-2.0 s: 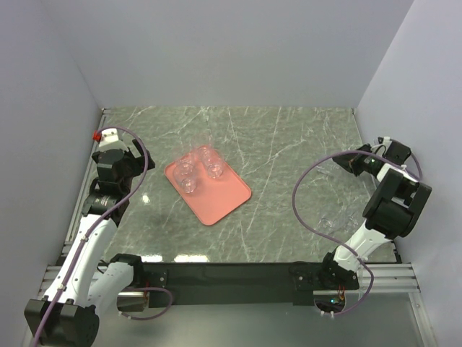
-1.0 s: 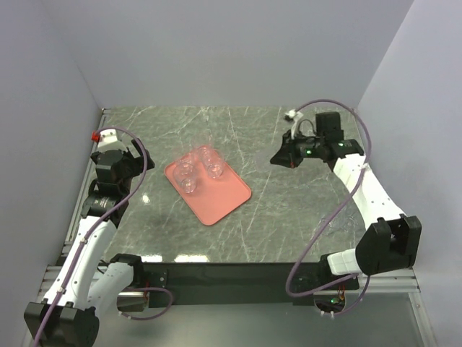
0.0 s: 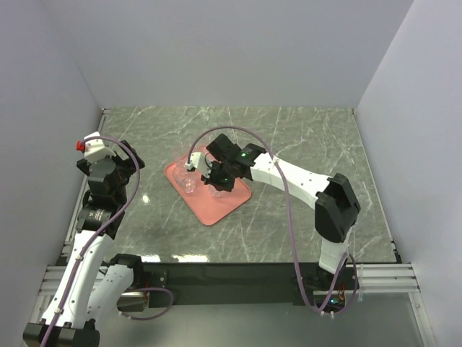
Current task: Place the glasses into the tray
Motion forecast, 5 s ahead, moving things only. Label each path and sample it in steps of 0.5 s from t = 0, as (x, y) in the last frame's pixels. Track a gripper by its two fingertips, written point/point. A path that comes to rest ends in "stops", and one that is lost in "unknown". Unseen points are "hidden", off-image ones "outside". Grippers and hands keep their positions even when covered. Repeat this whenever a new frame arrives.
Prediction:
clear glass tumbler: (331, 221) (331, 221) (331, 221) (331, 221) (331, 221) (331, 221) (331, 221) (331, 221) (331, 221) (329, 220) (320, 213)
robot's right gripper: (218, 189)/(218, 189) (210, 190)/(210, 190) (207, 190)/(207, 189) (206, 192)/(207, 186) (214, 185)/(215, 177) (263, 175)/(266, 168) (311, 194)/(315, 187) (329, 205)/(333, 199) (329, 210)/(332, 203) (330, 208)/(332, 204) (326, 204)/(326, 204)

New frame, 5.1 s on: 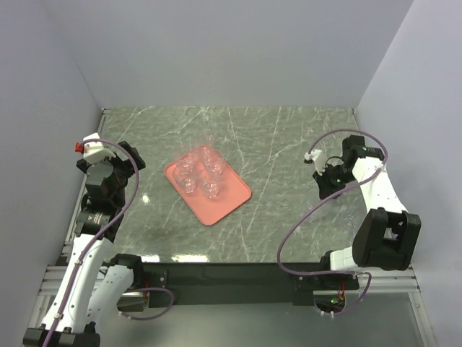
clear glass tumbler: (317, 211) (276, 203) (245, 188) (237, 182) (235, 180) stops
robot's left gripper: (108, 159)/(134, 148) (109, 159)/(135, 148) (109, 159)/(135, 148) (109, 159)/(135, 148) (109, 159)/(135, 148) (109, 159)/(135, 148) (119, 158)/(145, 150) (131, 158)/(156, 153) (135, 160)/(160, 155) stops
robot's right gripper: (320, 197)/(320, 197) (280, 191)/(280, 191) (248, 176)/(248, 176) (243, 168)/(243, 168) (242, 170)/(242, 170) (237, 169)/(242, 164) (254, 172)/(259, 164) (301, 178)/(309, 172) (346, 202)/(358, 196) (365, 210)/(378, 206) (364, 212)/(375, 208)

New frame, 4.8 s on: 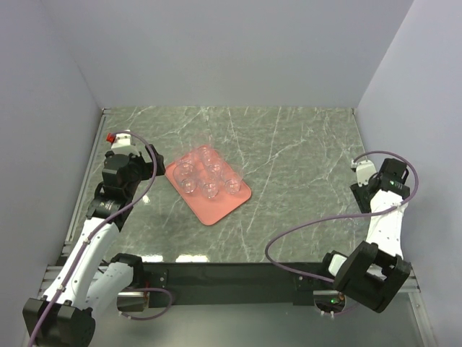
clear glass tumbler: (354, 219) (354, 219) (353, 218) (341, 216) (321, 211) (289, 204) (251, 200) (227, 198) (216, 204) (213, 206) (210, 207)
robot's left gripper: (136, 160)/(162, 156) (137, 160)/(163, 156) (137, 160)/(163, 156) (136, 159)/(162, 155) (136, 158)/(161, 155) (135, 158)/(161, 154) (133, 158)/(159, 154) (124, 156)/(151, 151) stops
robot's right gripper: (365, 211)/(377, 207) (366, 213)/(368, 212) (365, 212)/(365, 212) (349, 209)/(349, 209) (326, 199)/(326, 199) (294, 191)/(294, 191) (254, 186)/(254, 186) (229, 188)/(229, 188) (219, 194)/(219, 194) (216, 196)/(216, 196) (215, 201)/(217, 191)

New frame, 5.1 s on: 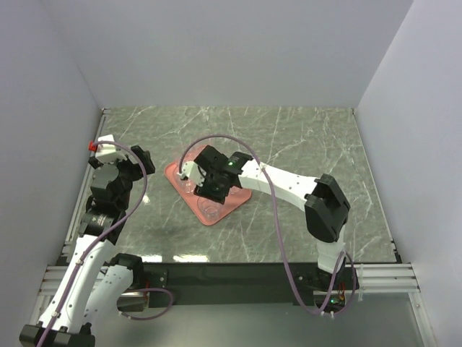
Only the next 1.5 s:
robot's left gripper: (121, 158)/(148, 151) (120, 158)/(147, 151) (124, 159)/(151, 153) (131, 160)/(157, 156)
robot's right gripper: (215, 201)/(218, 189) (233, 188)/(237, 175) (289, 171)/(308, 158) (324, 169)/(348, 168)

